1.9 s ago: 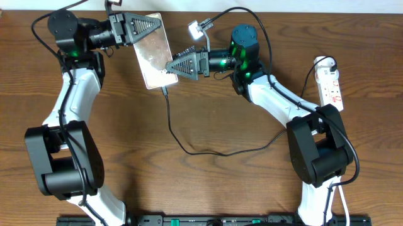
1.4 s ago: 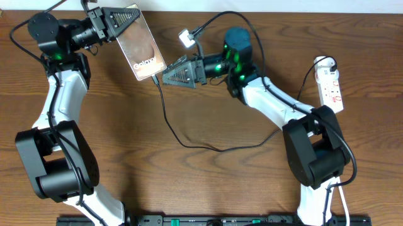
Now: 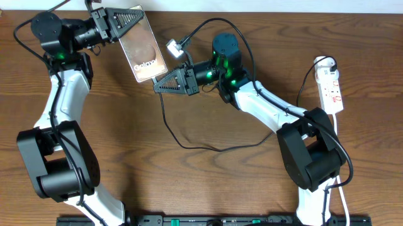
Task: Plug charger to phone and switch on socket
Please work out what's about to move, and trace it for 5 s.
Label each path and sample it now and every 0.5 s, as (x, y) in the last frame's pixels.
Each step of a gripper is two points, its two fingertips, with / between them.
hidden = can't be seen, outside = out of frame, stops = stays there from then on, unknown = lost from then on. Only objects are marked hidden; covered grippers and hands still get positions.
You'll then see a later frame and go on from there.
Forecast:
Galaxy smartphone: (141, 44) (136, 46) (132, 47) (128, 48) (135, 64) (144, 97) (144, 114) (143, 120) (145, 122) (148, 122) (151, 121)
black charger cable: (246, 146) (242, 145) (239, 144) (237, 144) (246, 150) (264, 162) (272, 167) (275, 167) stops
robot's left gripper: (146, 15)/(146, 15) (146, 16)/(146, 15) (150, 21)/(150, 21) (131, 20)/(131, 20) (136, 36)/(136, 36) (142, 81)/(143, 80) (134, 101)/(135, 100) (135, 108)/(136, 107) (132, 110)/(138, 102) (130, 115)/(137, 106) (126, 117)/(140, 99)
robot's right gripper: (155, 87)/(155, 87) (155, 85)/(155, 85) (159, 84)/(158, 75) (200, 65)/(207, 75) (236, 82)/(263, 87) (244, 81)/(273, 85) (240, 83)/(269, 86) stops

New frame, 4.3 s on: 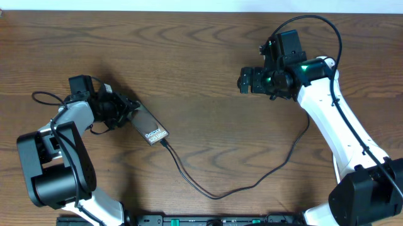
robot's left gripper: (131, 114)/(137, 106) (130, 116)/(137, 106) (114, 119)/(136, 106) (113, 88)/(146, 92) stops
robot's right gripper: (239, 83)/(268, 86) (239, 83)/(268, 86) (239, 83)/(268, 86) (238, 90)/(267, 92) (357, 52)/(390, 67) (348, 87)/(375, 96) (340, 89)/(366, 97) (324, 92)/(347, 100) (321, 75)/(345, 80) (314, 71)/(337, 75) (314, 73)/(337, 78)

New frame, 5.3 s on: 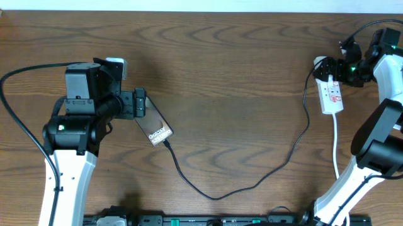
robot's left gripper: (113, 88)/(146, 92) (113, 88)/(146, 92) (113, 88)/(146, 92) (113, 88)/(146, 92) (113, 88)/(146, 92) (113, 88)/(146, 92) (113, 88)/(146, 92) (113, 88)/(146, 92) (113, 88)/(146, 92) (113, 88)/(146, 92) (108, 118)/(143, 123)
robot's right gripper: (315, 74)/(339, 78) (313, 77)/(337, 82) (313, 77)/(336, 82) (312, 74)/(334, 81) (312, 77)/(334, 83) (312, 78)/(333, 85) (320, 86)/(342, 96) (346, 69)/(377, 77) (361, 56)/(396, 64) stops

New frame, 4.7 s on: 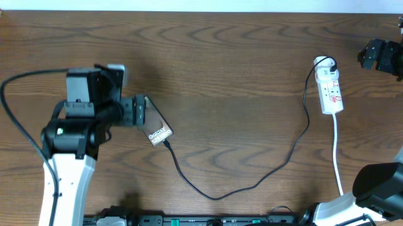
robot's left gripper: (113, 99)/(146, 103) (111, 124)/(144, 129) (108, 115)/(143, 121) (111, 127)/(143, 130) stops
robot's right gripper: (361, 56)/(396, 64) (360, 56)/(396, 64) (360, 56)/(396, 64) (360, 56)/(396, 65) (360, 56)/(396, 65) (360, 56)/(396, 65) (361, 57)/(397, 65) (359, 50)/(397, 56) (301, 74)/(338, 67) (293, 119)/(329, 113) (289, 131)/(324, 125)

